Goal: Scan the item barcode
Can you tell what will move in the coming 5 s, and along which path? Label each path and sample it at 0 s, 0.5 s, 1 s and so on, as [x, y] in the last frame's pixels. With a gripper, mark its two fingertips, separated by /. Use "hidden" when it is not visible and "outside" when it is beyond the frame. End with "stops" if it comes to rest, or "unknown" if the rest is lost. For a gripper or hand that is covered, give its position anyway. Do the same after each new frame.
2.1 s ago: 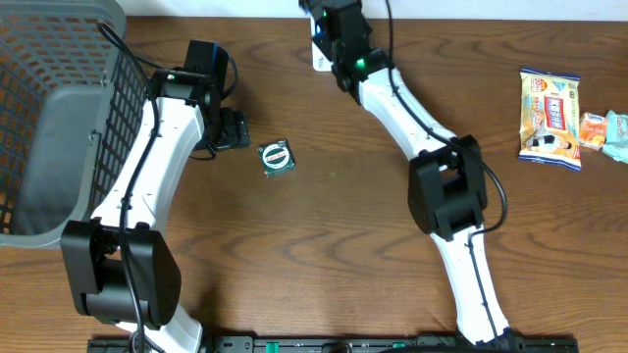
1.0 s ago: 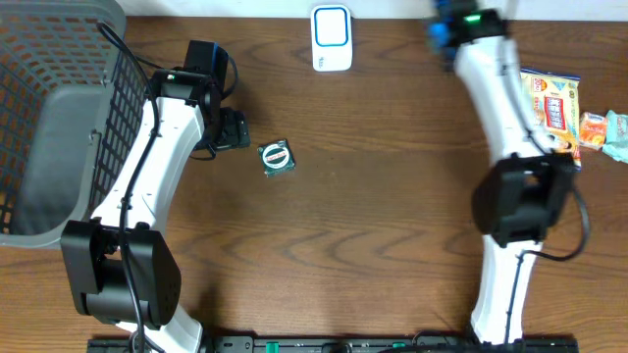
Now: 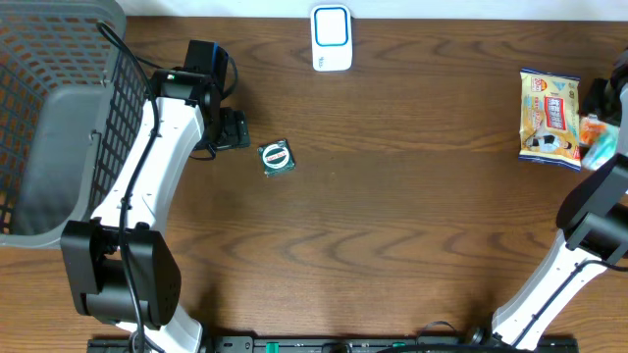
small dark green box with round white label: [277, 157] [277, 157] [277, 157] [277, 157] [277, 157] [277, 157] [286, 156] [319, 147] [321, 145] stops
teal tissue pack: [601, 147] [593, 163] stops
robot's right gripper: [591, 112]/[625, 124] [535, 74]/[570, 87] [398, 55]/[424, 59] [293, 114]/[323, 107] [258, 149]/[290, 137] [261, 160]/[293, 150] [277, 160]/[308, 151] [317, 156]/[350, 147] [300, 147]/[343, 139] [293, 118]/[335, 128] [307, 111]/[346, 130]

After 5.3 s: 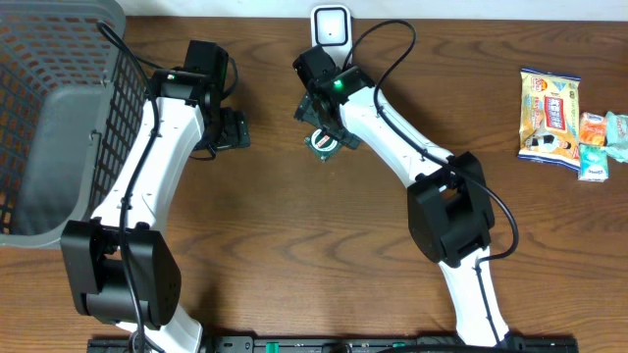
robot's right gripper: [311, 115]/[348, 136] [307, 137]/[341, 154] [316, 142]/[344, 148] [317, 158]/[348, 139] [307, 124]/[351, 112] [316, 151]/[357, 136] [315, 159]/[351, 137] [308, 151]/[347, 135] [308, 152]/[346, 136] [308, 153]/[347, 137] [314, 160]/[348, 144]

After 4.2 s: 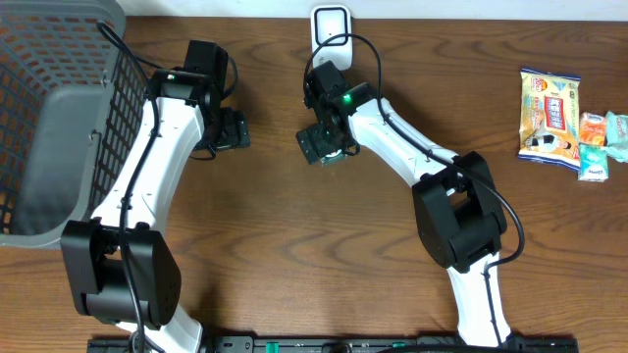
small dark green box with round white label: [331, 147] hidden hidden hidden hidden hidden hidden hidden [328, 138] [329, 121] [330, 116]
robot's right gripper: [308, 152]/[346, 136] [309, 154]/[347, 138] [316, 164]/[350, 147] [318, 160]/[346, 146] [319, 160]/[346, 147] [319, 157]/[345, 147] [320, 157]/[344, 148] [321, 157]/[343, 149] [324, 147]/[340, 144] [330, 125]/[331, 125] [330, 122]/[329, 123]

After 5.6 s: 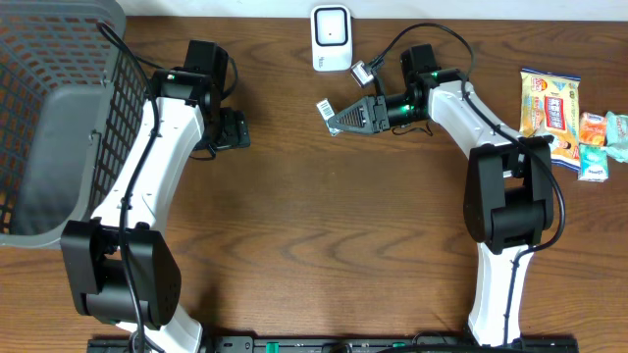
small dark green box with round white label: [330, 117] [333, 139] [336, 160] stops
robot's right gripper: [330, 123]/[329, 124] [323, 132]/[327, 132] [345, 158]/[369, 149] [349, 148]/[383, 145] [318, 160]/[361, 154] [307, 164]/[350, 157] [302, 166]/[345, 159] [305, 162]/[349, 158] [305, 161]/[349, 158] [317, 157]/[361, 155] [324, 153]/[368, 150]

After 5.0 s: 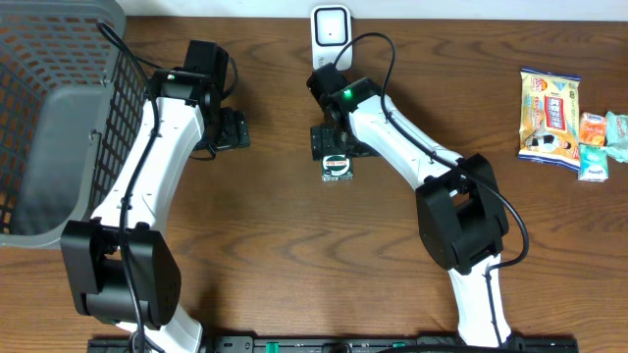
small dark green box with round white label: [337, 165] [337, 165] [337, 165] [337, 165] [337, 165] [337, 165] [335, 153] [334, 142] [333, 131] [331, 123] [330, 121]
robot's right gripper: [324, 153]/[368, 150] [325, 156]/[368, 152] [319, 162]/[359, 156] [318, 165]/[356, 159] [320, 167]/[353, 165] [322, 167]/[350, 166] [324, 166]/[349, 165] [320, 146]/[346, 145] [325, 130]/[352, 129] [317, 96]/[343, 94] [326, 92]/[354, 92]

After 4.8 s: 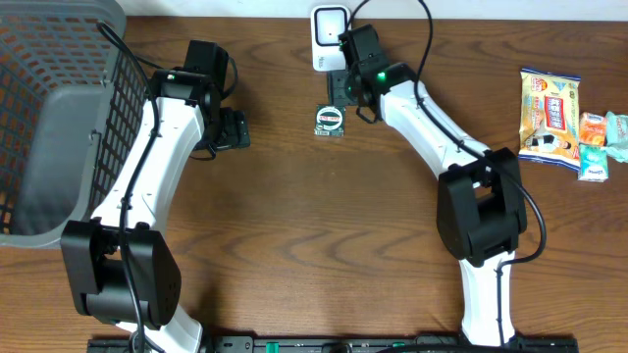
small dark green box with round white label: [330, 121] [330, 121] [330, 121] [330, 121] hidden hidden hidden [325, 6] hidden hidden [559, 113]
robot's right gripper: [331, 87]/[359, 85] [320, 98]/[350, 100] [319, 104]/[350, 105] [317, 117]/[347, 118] [319, 119]/[345, 119] [321, 112]/[342, 110] [324, 32]/[347, 31] outside [329, 8]/[352, 7] outside/[458, 1] [558, 69]/[583, 80]

